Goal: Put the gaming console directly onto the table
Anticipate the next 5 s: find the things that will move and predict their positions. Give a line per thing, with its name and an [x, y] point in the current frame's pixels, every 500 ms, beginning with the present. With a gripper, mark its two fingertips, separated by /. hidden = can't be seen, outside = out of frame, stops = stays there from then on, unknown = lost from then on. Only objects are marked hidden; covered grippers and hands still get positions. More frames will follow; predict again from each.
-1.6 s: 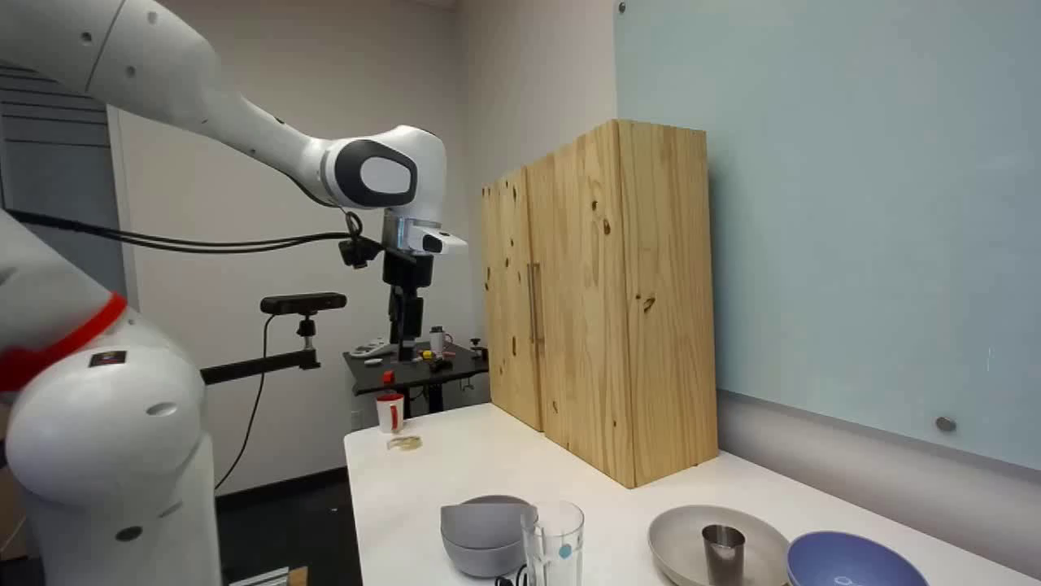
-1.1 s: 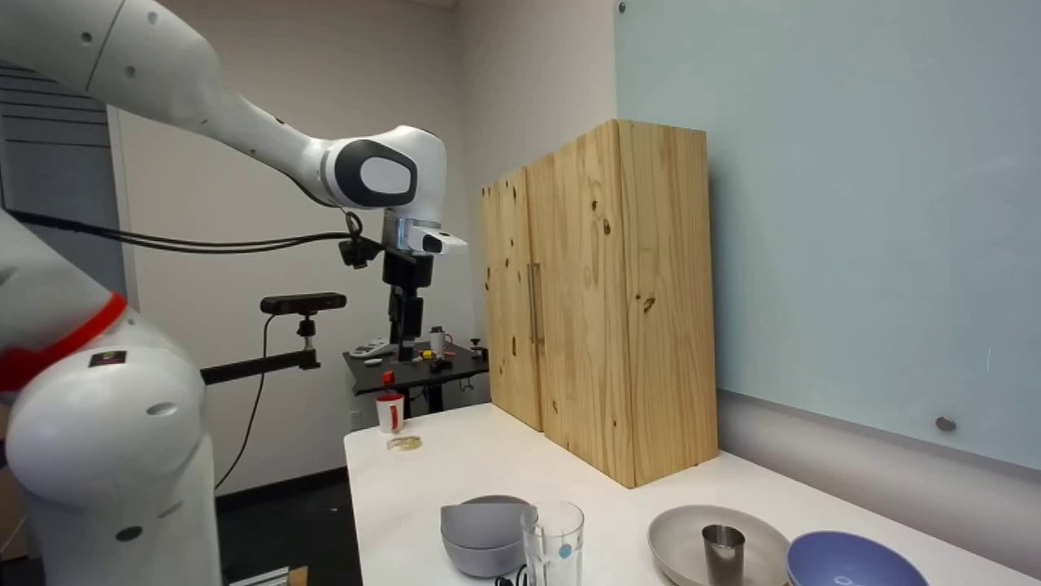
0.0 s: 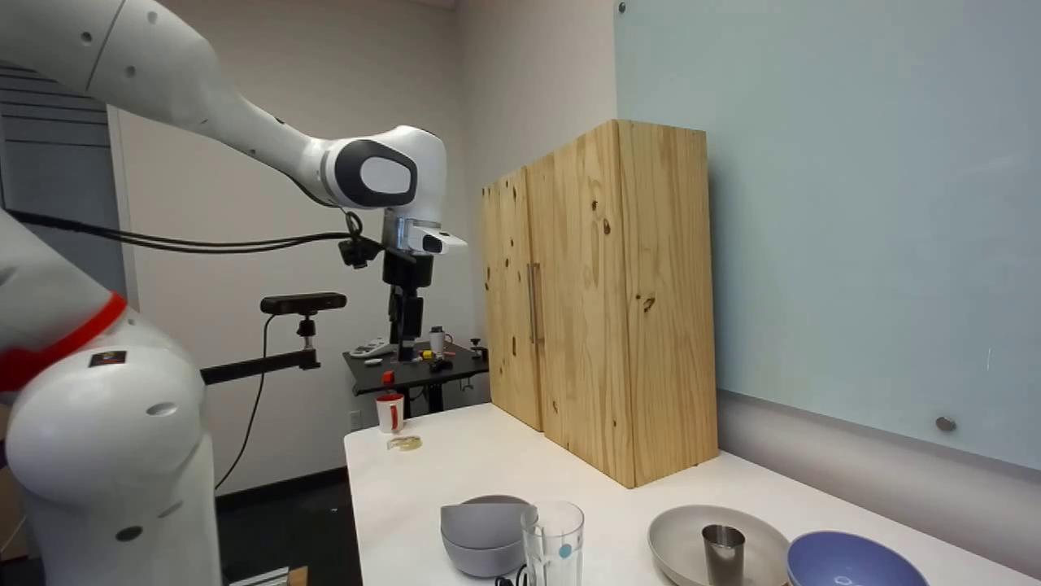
gripper: [408, 357]/[399, 342] [411, 341]/[402, 331] [328, 286]/[304, 290] [347, 247]/[280, 292] [373, 481]/[296, 461] [408, 429]/[328, 425] [431, 398]/[352, 398] [494, 304]/[418, 320] [588, 329]/[507, 344] [650, 444]/[572, 431] [634, 500]/[568, 472]

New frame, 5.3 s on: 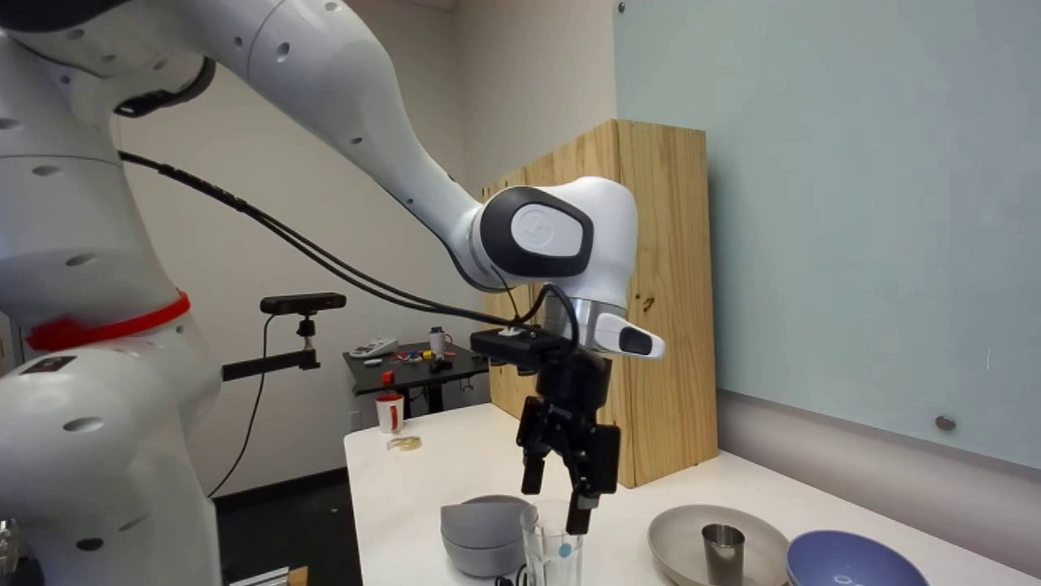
gripper: [581, 530]/[536, 495] outside/[490, 559] outside/[482, 563] outside/[528, 574] outside outside outside outside outside outside outside

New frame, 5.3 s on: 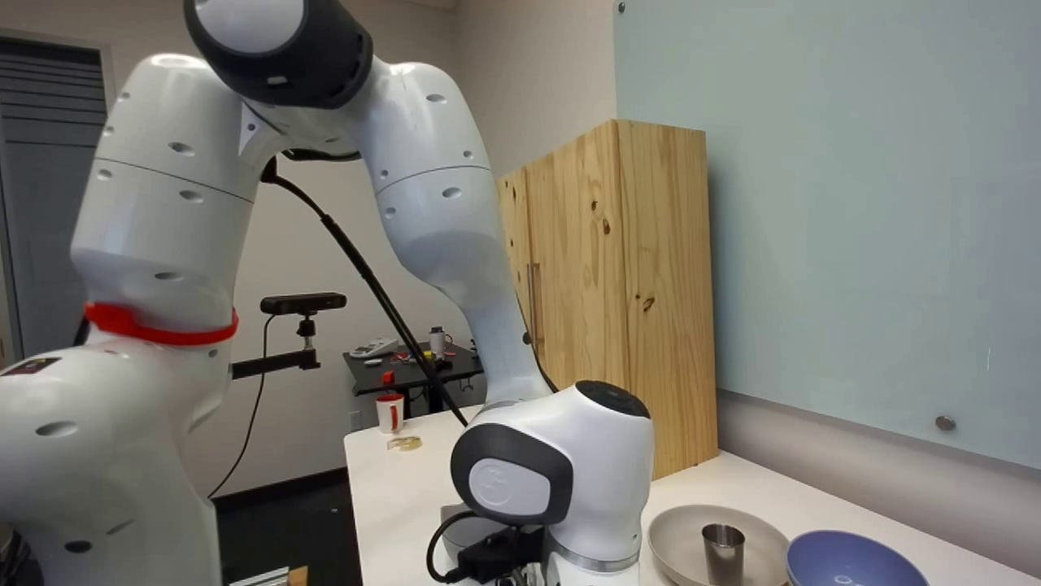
gray game controller: hidden hidden hidden hidden hidden hidden hidden hidden hidden [661, 528] [676, 486]
gripper: outside outside outside outside outside outside outside outside outside [668, 546]/[666, 526] [704, 488]/[698, 475]

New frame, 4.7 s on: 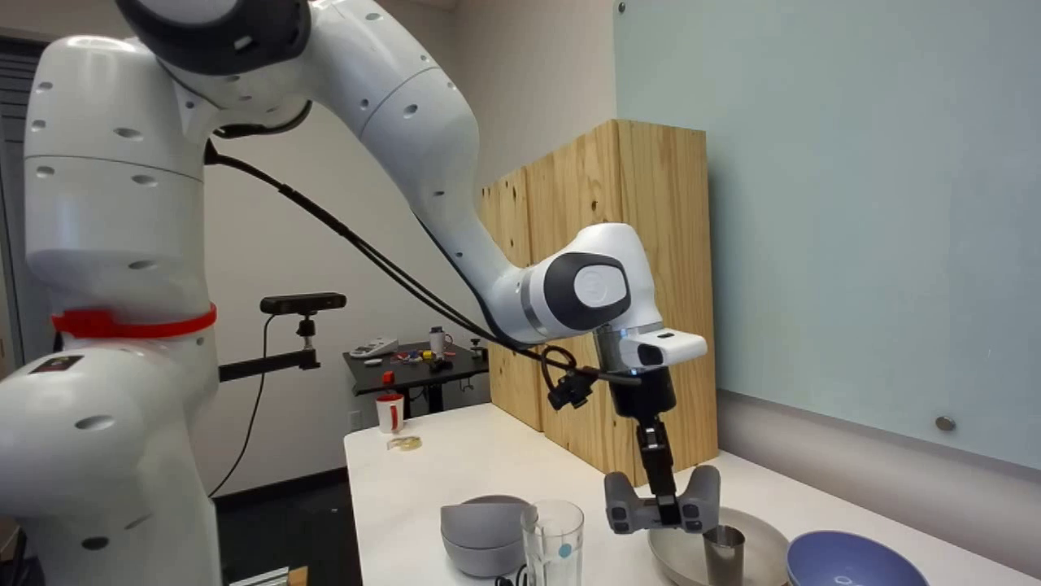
gray game controller: [662, 505] [683, 476] [686, 459] [662, 458] [640, 469] [631, 492] [614, 506] [606, 521] [602, 534] stops
gripper: [674, 521]/[670, 505] [714, 477]/[707, 466] [705, 470]/[696, 462] [682, 464]/[674, 459] [654, 470]/[646, 465] [646, 499]/[639, 493] [626, 513]/[619, 507] [617, 526]/[612, 519] [624, 520]/[614, 508] [643, 468]/[634, 460] [642, 445]/[637, 441]

